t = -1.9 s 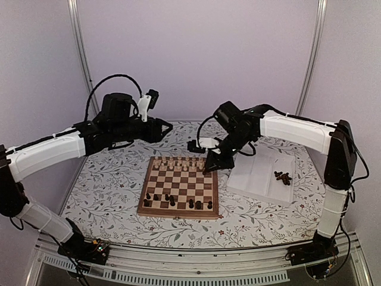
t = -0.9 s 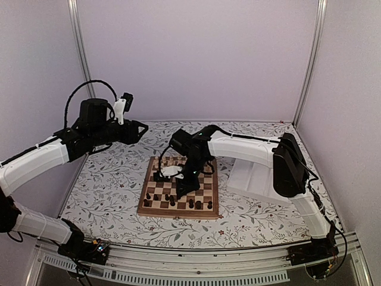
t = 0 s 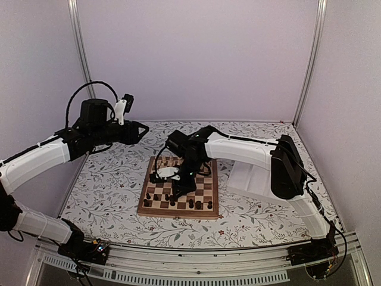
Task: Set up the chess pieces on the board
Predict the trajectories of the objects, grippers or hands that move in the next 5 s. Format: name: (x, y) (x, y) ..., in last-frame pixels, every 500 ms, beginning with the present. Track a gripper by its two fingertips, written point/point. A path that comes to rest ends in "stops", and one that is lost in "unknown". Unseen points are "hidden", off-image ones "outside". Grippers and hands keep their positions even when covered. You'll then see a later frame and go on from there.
robot's left gripper: (138, 127)/(148, 129) (136, 128)/(152, 130) (141, 103)/(158, 94) (152, 87)/(164, 71) (165, 80)/(174, 64) (156, 115)/(172, 120) (137, 107)/(158, 111) (144, 112)/(157, 116) (151, 114)/(164, 119) (152, 115)/(166, 120) (154, 115)/(167, 121)
robot's right gripper: (175, 198)/(175, 195) (178, 202)/(177, 194) (199, 180)/(199, 171) (203, 175)/(203, 166) (205, 172)/(206, 163) (244, 131)/(256, 112) (277, 140)/(292, 124) (287, 152)/(291, 147) (276, 174)/(280, 170) (275, 177)/(279, 174) (273, 168)/(277, 165)

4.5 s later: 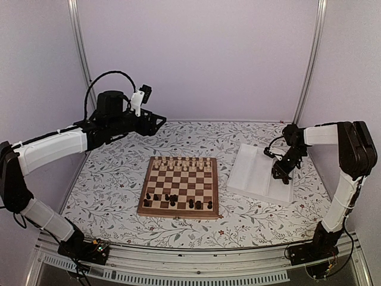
dark chess pawn: (277, 174) (278, 175) (278, 176) (278, 176) (277, 176) (271, 174) (249, 167) (227, 170) hidden hidden hidden
robot's left gripper: (152, 115)/(166, 120) (154, 115)/(167, 121) (155, 118)/(169, 124) (157, 121)/(170, 127) (158, 121)/(171, 128) (163, 125)/(175, 131) (197, 139)/(205, 141) (172, 124)/(183, 129) (138, 127)/(152, 133) stops
robot's right gripper: (275, 177)/(279, 174) (273, 168)/(277, 165) (273, 169)/(278, 164) (273, 173)/(276, 168) (274, 174)/(276, 171) (277, 170)/(278, 168) (249, 164)/(250, 161) (228, 175)/(228, 172) (215, 173)/(214, 170) (212, 176)/(211, 173) (211, 182)/(208, 175)

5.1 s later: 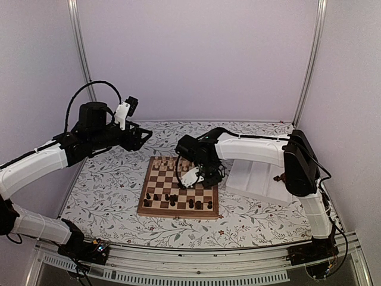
dark chess pawn: hidden (213, 179) (213, 179) (213, 179) (213, 179) (213, 180) (211, 181) (212, 154) (216, 144) (218, 148) (219, 149)
robot's left gripper: (138, 127)/(151, 134) (141, 129)/(153, 135) (172, 140)/(178, 148) (206, 157)/(208, 167) (211, 168)/(212, 177) (211, 176)/(211, 183) (211, 179)/(211, 182) (206, 160)/(207, 162) (212, 146)/(214, 148) (215, 150)/(217, 152) (217, 150)/(218, 153)
robot's right gripper: (210, 184)/(207, 176) (218, 167)/(218, 160) (238, 165)/(239, 160) (246, 158)/(248, 153) (247, 160)/(248, 155) (246, 160)/(248, 155) (246, 161)/(247, 155) (239, 140)/(241, 137) (224, 145)/(225, 145) (219, 148)/(220, 148) (220, 149)/(220, 150)

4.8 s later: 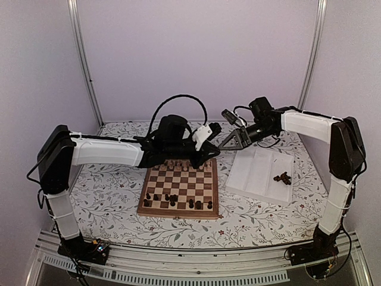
dark chess pawn: (219, 149) (218, 150) (215, 155) (199, 176) (186, 187) (182, 197) stops
robot's left gripper: (217, 150)/(218, 153) (216, 150)/(218, 153) (200, 142)/(206, 153) (157, 119)/(171, 130) (142, 106)/(158, 116) (141, 106)/(157, 116) (143, 108)/(158, 118) (144, 109)/(160, 120) (145, 111)/(161, 121) (156, 121)/(169, 133) (162, 127)/(173, 139)
robot's right gripper: (219, 149)/(220, 149) (219, 149)/(219, 150) (219, 152)/(220, 151) (200, 174)/(201, 172) (187, 187)/(187, 185) (182, 199)/(182, 197) (182, 199)/(182, 197) (182, 200)/(182, 194) (187, 189)/(187, 180) (259, 166)/(263, 160) (278, 174)/(281, 169)

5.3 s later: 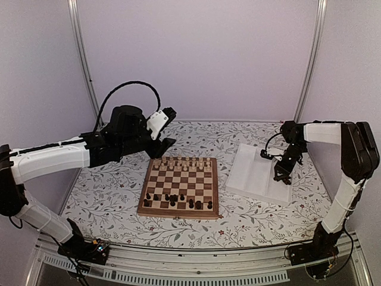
dark chess piece: (277, 178) (276, 179) (268, 170) (250, 160) (228, 159) (223, 158) (220, 159) (214, 161) (201, 171) (200, 180) (199, 190)
robot's left gripper: (163, 129)/(174, 142) (164, 131)/(175, 143) (167, 133)/(178, 145) (195, 141)/(203, 143) (214, 150)/(219, 148) (219, 155)/(222, 153) (222, 159)/(224, 157) (216, 160)/(217, 161) (201, 171)/(202, 173) (203, 176)/(204, 178) (204, 176)/(206, 180)
robot's right gripper: (276, 178)/(279, 173) (276, 180)/(278, 177) (276, 171)/(278, 167) (247, 162)/(248, 155) (226, 162)/(226, 154) (223, 159)/(223, 152) (221, 162)/(221, 155) (230, 165)/(231, 146) (245, 164)/(248, 145) (242, 168)/(245, 149) (241, 170)/(244, 151)

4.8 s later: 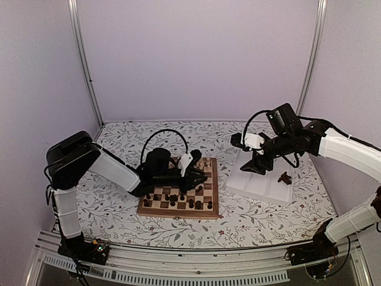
dark chess piece: (199, 189) (198, 191) (198, 191) (198, 191) (198, 191) (200, 188) (210, 152) (207, 155) (208, 154) (208, 155) (206, 159)
robot's left gripper: (204, 175)/(207, 179) (203, 165)/(206, 171) (175, 119)/(184, 124) (157, 126)/(165, 131) (153, 128)/(162, 132) (153, 130)/(162, 134) (177, 147)/(184, 151) (200, 148)/(206, 152) (205, 150)/(210, 154) (206, 152)/(210, 155) (209, 152)/(211, 154)
robot's right gripper: (241, 169)/(244, 151) (238, 173)/(238, 160) (213, 178)/(211, 169) (204, 189)/(201, 181) (202, 194)/(200, 189) (204, 190)/(203, 188) (212, 155)/(212, 153) (210, 158)/(210, 156) (211, 157)/(211, 155) (213, 156)/(212, 154) (215, 159)/(213, 154)

